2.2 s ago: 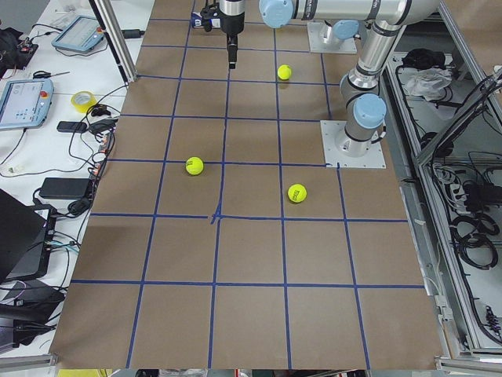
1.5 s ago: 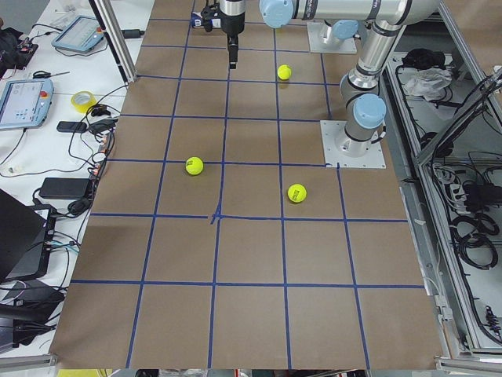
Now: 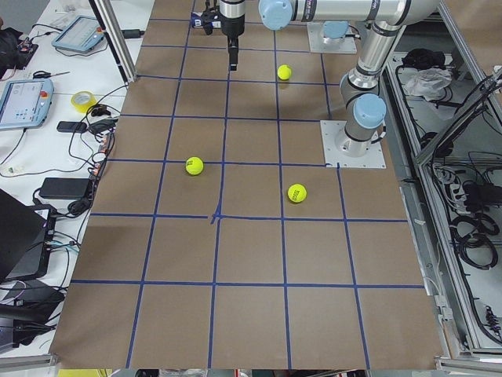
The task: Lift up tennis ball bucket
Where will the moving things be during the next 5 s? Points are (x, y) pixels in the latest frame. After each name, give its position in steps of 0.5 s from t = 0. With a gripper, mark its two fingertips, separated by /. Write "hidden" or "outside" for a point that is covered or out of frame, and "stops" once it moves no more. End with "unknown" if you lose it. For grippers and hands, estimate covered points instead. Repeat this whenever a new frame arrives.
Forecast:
white and blue tennis ball can: (213, 21) (213, 21) (213, 21) (213, 21) (213, 21) (213, 21) (211, 19) (208, 14) (202, 26) (199, 42) (201, 55)
robot's right gripper: (208, 5)/outside (205, 14)/(208, 4) (208, 24)/(210, 14) (210, 27)/(211, 18) (211, 28)/(211, 18) (211, 28)/(211, 19) (211, 27)/(211, 19) (207, 22)/(207, 14) (202, 32)/(199, 24) (200, 52)/(196, 44) (206, 65)/(198, 57)

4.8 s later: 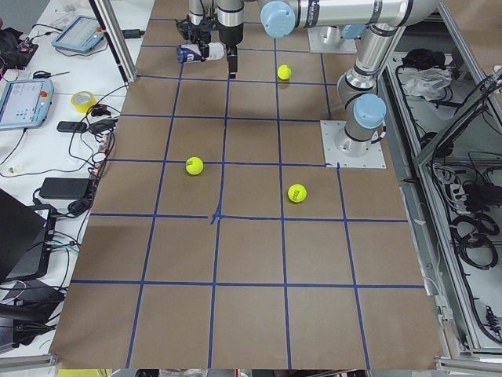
white and blue tennis ball can: (200, 53) (204, 61) (210, 73) (214, 81) (215, 84) stops
robot's left gripper: (232, 79)/(230, 62) (235, 81)/(233, 64) (234, 82)/(232, 65) (234, 83)/(232, 66) (233, 83)/(231, 66) (233, 83)/(231, 66) (233, 84)/(231, 67) (225, 88)/(223, 70) (209, 94)/(208, 74) (203, 94)/(202, 73) (204, 96)/(203, 76)
robot's right gripper: (204, 62)/(197, 54) (211, 70)/(200, 64) (218, 76)/(203, 74) (224, 83)/(209, 82) (223, 87)/(207, 86) (226, 84)/(208, 82) (224, 56)/(205, 53) (225, 16)/(208, 11) outside outside outside

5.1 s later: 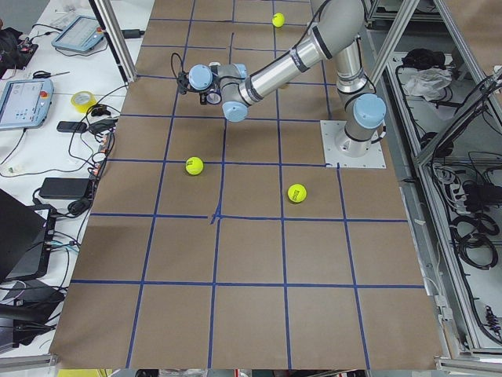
white and blue tennis ball can: (215, 86) (214, 85) (214, 84) (214, 82) (213, 82) (209, 82) (204, 82) (199, 82) stops
robot's left gripper: (204, 97)/(204, 77) (209, 98)/(208, 78) (212, 97)/(211, 77) (214, 95)/(214, 76) (214, 87)/(214, 83) (206, 80)/(206, 79) (195, 73)/(195, 73) (194, 70)/(194, 70) (197, 69)/(197, 69) (199, 68)/(197, 54) (201, 60)/(201, 42)

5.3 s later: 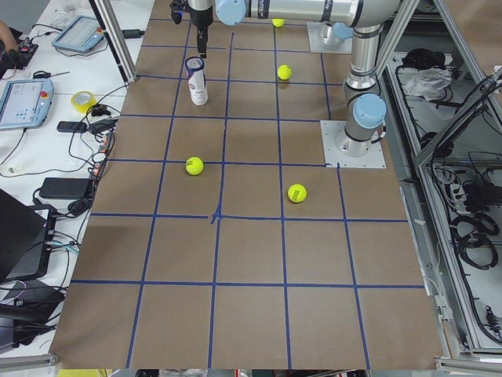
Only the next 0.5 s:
robot's left gripper: (203, 58)/(205, 40) (213, 66)/(215, 50)

